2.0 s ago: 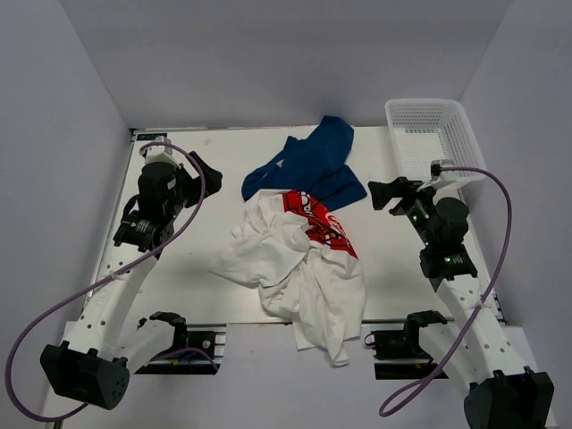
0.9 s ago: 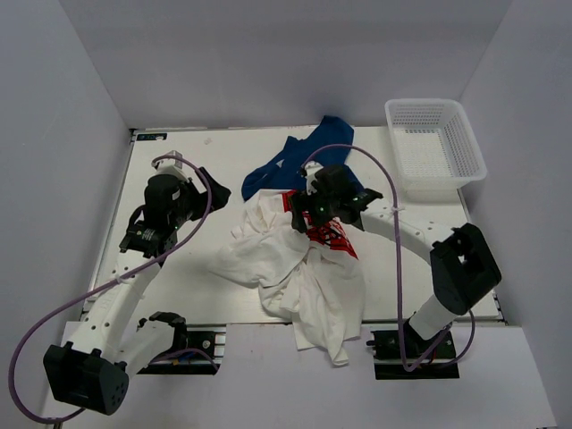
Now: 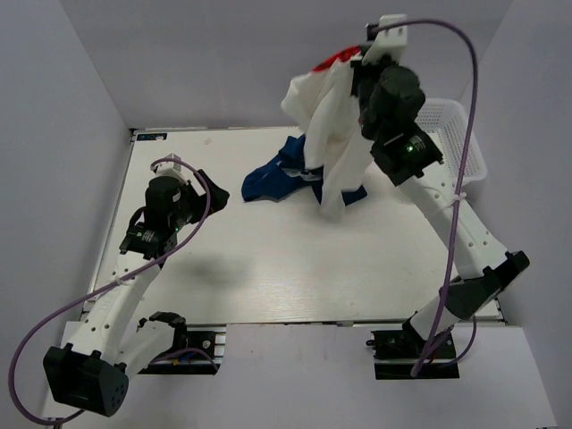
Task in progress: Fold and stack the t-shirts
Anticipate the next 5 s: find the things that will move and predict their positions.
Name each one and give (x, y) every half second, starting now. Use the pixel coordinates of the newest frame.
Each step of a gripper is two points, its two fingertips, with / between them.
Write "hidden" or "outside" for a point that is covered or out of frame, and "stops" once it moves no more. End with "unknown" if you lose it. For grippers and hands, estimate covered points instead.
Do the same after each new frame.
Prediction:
white t-shirt with red print: (333, 121) (427, 97) (429, 100) (353, 81) (426, 124) (434, 109) (423, 146) stops
robot's left gripper: (202, 204)/(227, 193) (200, 207)/(226, 194) (203, 208)/(228, 195) (203, 207)/(229, 195) (203, 210)/(228, 196) (207, 216)/(232, 203) (208, 217)/(232, 203) (210, 221)/(234, 207) (210, 223)/(234, 210) (224, 213)/(248, 202) (246, 194)/(257, 189)
robot's right gripper: (367, 56)/(367, 56) outside outside outside outside outside (443, 95)/(475, 99) (418, 87)/(444, 85) (411, 129)/(426, 131) (397, 101)/(426, 96) (325, 151)/(343, 138)

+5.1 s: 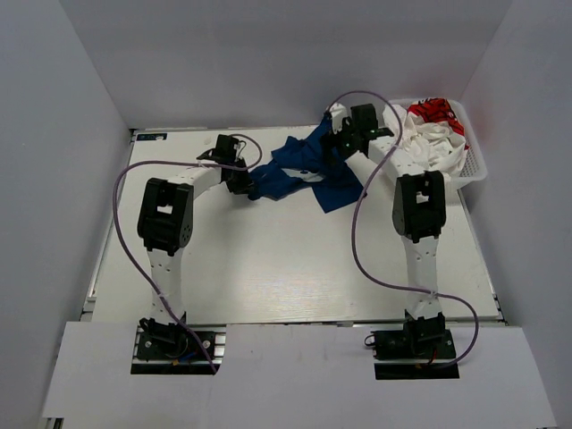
blue t-shirt: (312, 168) (306, 163) (294, 153) (294, 184) (309, 217) (309, 217) (311, 216) (327, 208) (305, 170) (303, 175) (275, 243)
robot's left gripper: (251, 192)/(255, 191) (242, 178)/(242, 178) (153, 134)/(153, 134) (173, 168)/(199, 148) (204, 221)/(229, 208) (222, 260)/(249, 252) (228, 265)/(237, 262) (227, 211)/(227, 211) (137, 127)/(137, 127) outside (141, 103)/(143, 101)
robot's right gripper: (323, 159)/(340, 147) (341, 142)/(341, 142) (415, 97)/(415, 97) (355, 132)/(377, 131) (347, 189)/(375, 188) (329, 248)/(352, 240) (335, 251)/(336, 250) (359, 169)/(359, 169) (463, 71)/(463, 71) outside (414, 113)/(414, 113)

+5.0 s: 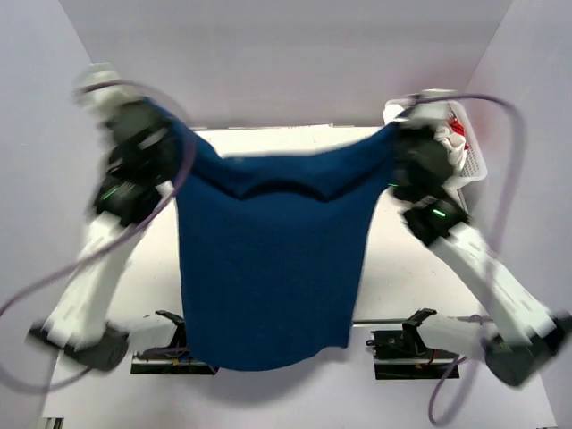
blue t-shirt: (274, 243) (292, 259) (292, 259) (286, 239) (280, 220) (281, 227) (281, 228) (278, 221) stops
robot's left gripper: (142, 103)/(144, 102) (182, 187)/(206, 177) (232, 246)/(257, 236) (249, 251)/(274, 241) (231, 181)/(255, 175) (215, 189)/(241, 184) (211, 210)/(236, 203) (199, 202)/(224, 195) (200, 184)/(226, 182) (239, 223)/(263, 220) (235, 232)/(260, 226)
robot's right gripper: (413, 113)/(413, 113) (357, 187)/(384, 186) (315, 184)/(340, 180) (322, 204)/(346, 203) (321, 247)/(346, 247) (305, 208)/(332, 204) (309, 198)/(320, 196) (350, 183)/(350, 183) (347, 184)/(372, 182) (321, 235)/(345, 229) (358, 241)/(363, 241)

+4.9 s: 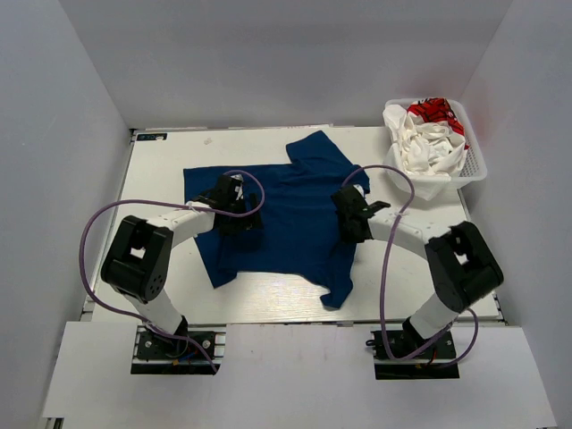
blue t-shirt: (280, 218) (283, 219) (283, 220) (283, 219) (283, 218) (283, 217) (283, 217) (283, 198) (283, 192) stops
robot's left gripper: (236, 232)/(261, 227) (234, 231)/(259, 225) (210, 234)/(237, 224) (209, 261)/(233, 247) (193, 265)/(214, 247) (182, 233)/(206, 217) (198, 212)/(221, 200) (201, 179)/(224, 170) (195, 174)/(221, 167) (187, 234)/(212, 219) (190, 234)/(215, 219)
robot's right gripper: (348, 240)/(351, 240) (377, 260)/(401, 265) (327, 239)/(351, 237) (325, 240)/(350, 242) (331, 232)/(355, 238) (333, 233)/(356, 235) (335, 211)/(359, 213) (329, 182)/(353, 184) (316, 188)/(339, 177) (326, 268)/(337, 260) (332, 238)/(334, 238)

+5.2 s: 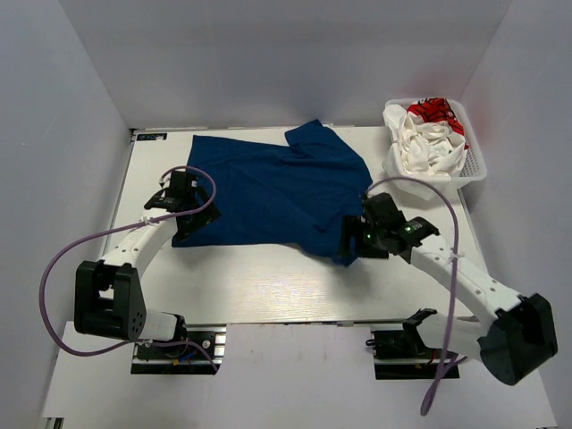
blue t-shirt: (280, 193) (280, 196) (279, 195) (276, 190) (271, 185) (271, 185) (273, 188) (280, 197) stops
robot's left gripper: (190, 234)/(215, 219) (192, 236)/(217, 221) (202, 245)/(227, 231) (203, 232)/(227, 218) (199, 226)/(224, 213) (193, 218)/(218, 205) (193, 218)/(218, 206) (195, 222)/(220, 210) (194, 223)/(218, 211) (192, 238)/(217, 226) (180, 239)/(204, 223)
robot's right gripper: (337, 254)/(361, 255) (328, 266)/(353, 260) (344, 277)/(346, 276) (311, 198)/(311, 198) (306, 190)/(331, 186) (298, 188)/(313, 186) (314, 197)/(314, 197) (332, 280)/(356, 281) (330, 257)/(357, 253) (361, 270)/(390, 275) (344, 260)/(372, 262)

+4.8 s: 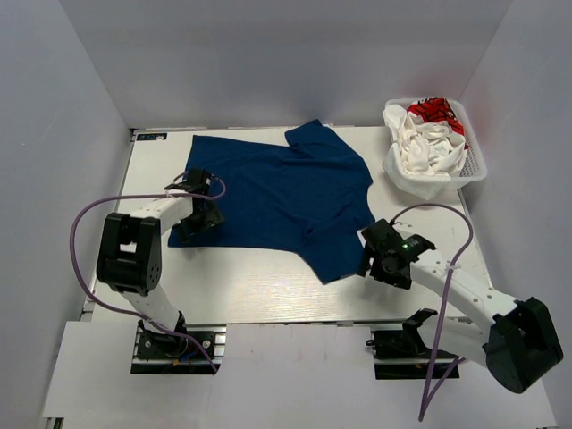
blue t-shirt: (282, 198) (282, 198) (282, 198) (284, 208) (283, 209) (287, 192) (283, 184) (282, 181) (282, 181) (285, 196) (281, 213)
robot's left gripper: (190, 241)/(214, 228) (166, 251)/(186, 233) (171, 241)/(181, 231) (181, 253)/(181, 253) (183, 246)/(183, 246) (185, 214)/(185, 214) (179, 198)/(189, 186) (162, 189)/(182, 170) (185, 211)/(205, 194) (181, 213)/(202, 197) (175, 262)/(196, 243)
robot's right gripper: (365, 275)/(394, 284) (333, 256)/(360, 250) (337, 264)/(357, 260) (350, 287)/(350, 287) (340, 266)/(340, 266) (339, 211)/(339, 211) (334, 163)/(343, 165) (334, 186)/(359, 186) (357, 224)/(362, 224) (366, 239)/(368, 240) (368, 245)/(396, 249)

